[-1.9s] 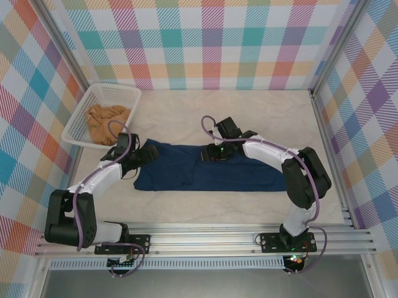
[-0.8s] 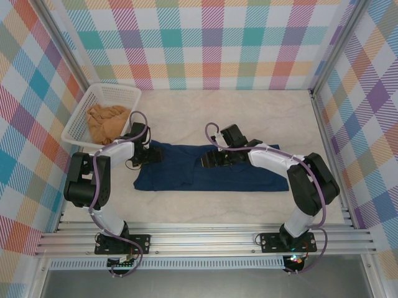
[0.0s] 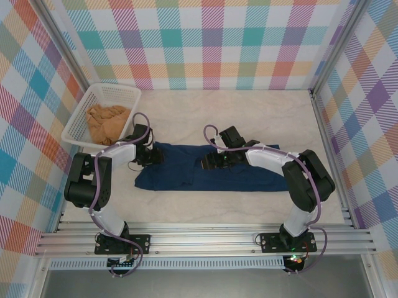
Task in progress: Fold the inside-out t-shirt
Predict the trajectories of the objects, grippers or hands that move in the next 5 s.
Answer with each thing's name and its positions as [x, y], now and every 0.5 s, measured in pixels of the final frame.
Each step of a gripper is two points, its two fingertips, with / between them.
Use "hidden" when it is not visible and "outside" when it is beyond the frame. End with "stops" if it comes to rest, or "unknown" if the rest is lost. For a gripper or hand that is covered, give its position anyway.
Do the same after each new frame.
navy blue t-shirt: [210, 168] [213, 168] [203, 167] [193, 166] [187, 164] [183, 162] [190, 164] [193, 164] stops
robot's left gripper: [144, 160]/[152, 157] [152, 161]/[159, 160] [151, 160]/[152, 160] [125, 151]/[125, 151] [113, 131]/[114, 131] [152, 127]/[152, 127] [165, 129]/[166, 129] [173, 133]/[173, 133] [181, 136]/[182, 136] [192, 141]/[194, 142] [196, 144]/[210, 145]
robot's right gripper: [207, 164]/[218, 162] [207, 164]/[218, 162] [207, 164]/[218, 161] [214, 157]/[226, 154] [229, 157]/[241, 157] [226, 161]/[237, 162] [225, 166]/[236, 167] [225, 166]/[235, 167] [225, 166]/[235, 167] [226, 166]/[237, 167] [239, 164]/[252, 166]

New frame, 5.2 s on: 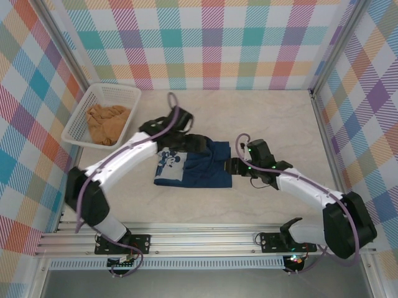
navy blue t-shirt: [194, 164] [194, 164] [194, 164] [195, 165] [195, 165] [195, 165] [195, 165] [195, 165] [203, 165] [200, 171] [199, 169]
robot's left gripper: [173, 140]/[191, 138] [171, 157]/[185, 154] [175, 160]/[184, 159] [182, 159]/[183, 159] [200, 161]/[201, 161] [224, 167]/[232, 170] [177, 149]/[191, 148] [157, 162]/[171, 160] [184, 183]/[198, 185] [188, 155]/[202, 153] [184, 138]/[196, 136]
robot's right gripper: [230, 164]/[243, 164] [208, 149]/[218, 147] [201, 149]/[206, 147] [205, 145]/[206, 145] [219, 139]/[219, 139] [228, 139]/[232, 140] [227, 151]/[235, 153] [215, 168]/[223, 169] [219, 151]/[226, 152] [225, 139]/[233, 139] [224, 152]/[229, 153]

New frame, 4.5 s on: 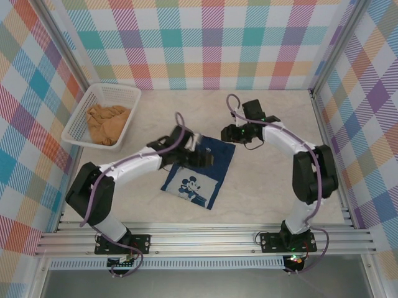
navy blue t-shirt: [200, 171] [199, 169] [199, 169] [200, 169] [198, 168] [198, 168] [198, 168] [198, 167] [198, 167] [197, 158] [197, 122]
robot's left gripper: [189, 156]/[203, 154] [184, 138]/[196, 136] [175, 133]/[188, 130] [178, 135]/[188, 133] [176, 135]/[188, 133] [173, 133]/[186, 132] [170, 129]/[184, 128] [180, 136]/[189, 135] [181, 137]/[184, 137] [181, 136]/[182, 136] [172, 123]/[172, 123]
robot's right gripper: [225, 138]/[232, 138] [224, 152]/[229, 153] [229, 144]/[237, 145] [231, 148]/[240, 150] [229, 147]/[238, 148] [229, 147]/[238, 149] [229, 147]/[237, 148] [228, 146]/[236, 148] [226, 144]/[232, 146] [221, 141]/[221, 141] [220, 119]/[220, 119]

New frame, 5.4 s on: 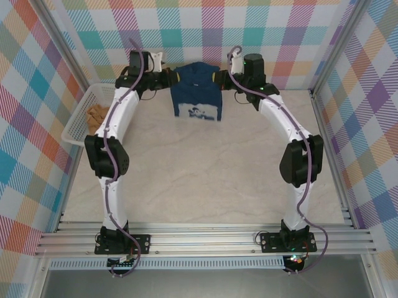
navy blue t-shirt: [197, 92] [196, 138] [198, 143] [197, 143] [197, 143] [197, 143] [196, 143] [196, 143] [196, 143] [207, 139] [236, 129]
robot's left gripper: [168, 77]/[169, 76] [170, 137]/[171, 136] [170, 140]/[171, 140] [165, 136]/[167, 136] [151, 134]/[165, 128] [161, 135]/[172, 131] [163, 137]/[175, 133] [169, 137]/[181, 133] [168, 142]/[181, 138] [149, 135]/[163, 129] [142, 141]/[157, 134]
robot's right gripper: [216, 75]/[217, 75] [220, 134]/[220, 134] [217, 128]/[218, 128] [211, 125]/[212, 125] [218, 127]/[228, 126] [211, 131]/[219, 130] [210, 132]/[216, 132] [214, 131]/[224, 131] [212, 137]/[224, 137] [210, 141]/[214, 142] [235, 132]/[235, 132]

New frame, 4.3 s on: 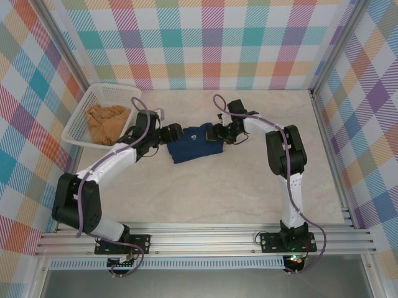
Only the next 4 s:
navy blue t-shirt: [195, 143] [225, 133] [254, 123] [267, 118] [270, 118] stops
robot's left gripper: [155, 131]/[169, 125] [144, 138]/[159, 131] [141, 143]/[156, 136] [140, 143]/[156, 136] [122, 147]/[142, 136] [101, 160]/[122, 149] [111, 152]/[132, 143] stops
robot's right gripper: [210, 139]/[220, 141] [215, 138]/[216, 138] [273, 122]/[274, 122] [288, 114]/[295, 111] [280, 115]/[299, 114] [268, 151]/[290, 152] [265, 142]/[287, 142] stops

